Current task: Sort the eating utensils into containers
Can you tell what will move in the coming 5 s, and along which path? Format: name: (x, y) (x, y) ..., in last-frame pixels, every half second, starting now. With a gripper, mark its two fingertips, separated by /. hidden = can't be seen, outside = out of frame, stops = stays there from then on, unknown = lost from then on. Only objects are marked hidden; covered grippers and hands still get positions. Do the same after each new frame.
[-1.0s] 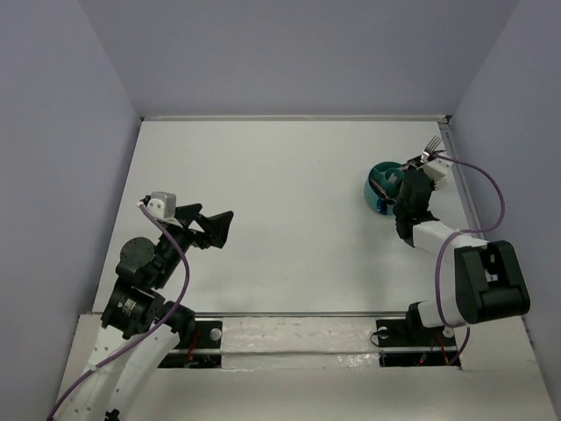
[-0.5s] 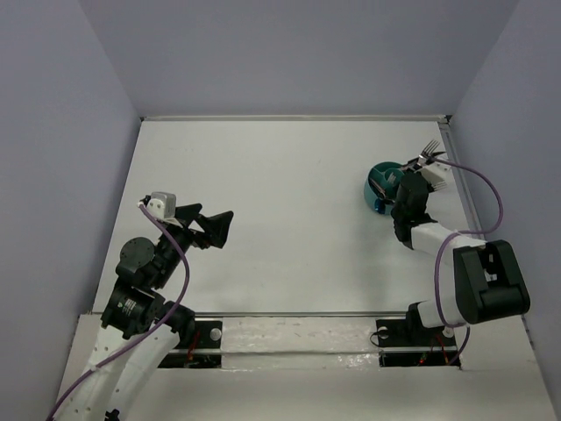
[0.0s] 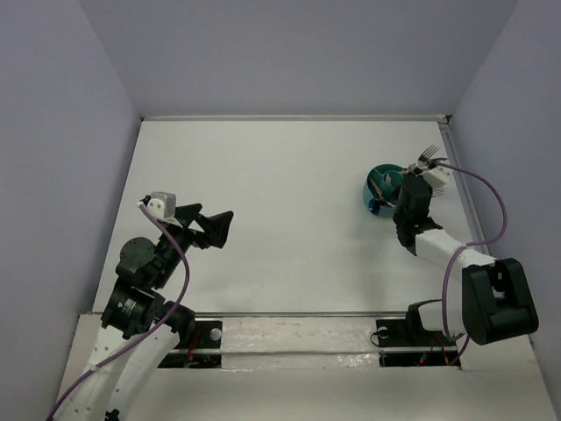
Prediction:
silver fork: (413, 172) (416, 193) (416, 195) (416, 195) (416, 195) (416, 195) (416, 195) (415, 195) (411, 197) (407, 202) (407, 201)
shiny blue spoon: (375, 203) (375, 203) (375, 203) (375, 203) (375, 203) (375, 203) (375, 203) (375, 202) (372, 200) (366, 194) (366, 195)
right gripper: (408, 172)/(415, 176) (408, 171)/(395, 188) (409, 169)/(398, 186) (412, 172)/(406, 189) (452, 182)/(459, 196) (455, 182)/(462, 202) (445, 178)/(452, 198) (439, 175)/(445, 193) (428, 167)/(437, 184) (419, 165)/(431, 182) (424, 163)/(438, 185)

